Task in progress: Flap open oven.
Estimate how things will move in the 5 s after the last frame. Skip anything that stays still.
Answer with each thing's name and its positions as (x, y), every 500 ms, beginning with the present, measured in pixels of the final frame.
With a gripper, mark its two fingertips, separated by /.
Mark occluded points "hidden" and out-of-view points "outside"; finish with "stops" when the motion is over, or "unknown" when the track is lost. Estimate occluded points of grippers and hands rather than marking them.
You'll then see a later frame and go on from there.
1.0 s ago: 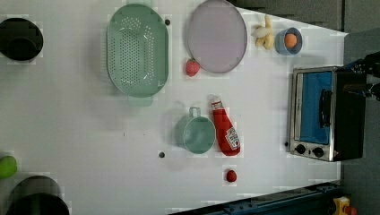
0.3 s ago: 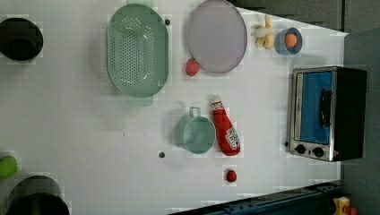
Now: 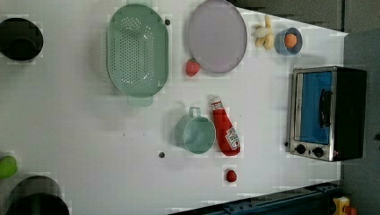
blue oven door with black handle: (313, 107) (313, 107) (313, 107) (313, 107) (313, 107) (313, 107) (313, 107) (308, 107) (295, 106) (284, 106) (283, 106)
robot gripper: (375, 137)/(378, 138) (365, 137)/(368, 141) (359, 119)/(362, 121) (344, 112)/(349, 112) (333, 109)/(337, 110) (326, 109)/(331, 110) (321, 108)/(326, 108) (307, 105)/(312, 106) (284, 105)/(289, 105) (270, 105)/(274, 105) (270, 101)/(275, 102)

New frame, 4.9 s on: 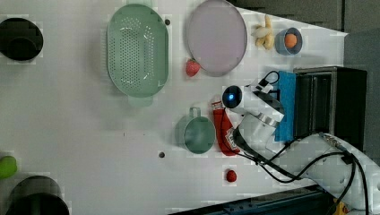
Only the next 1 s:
robot gripper: (268, 103)/(273, 104) (277, 94)/(282, 95) (282, 85)/(287, 83)

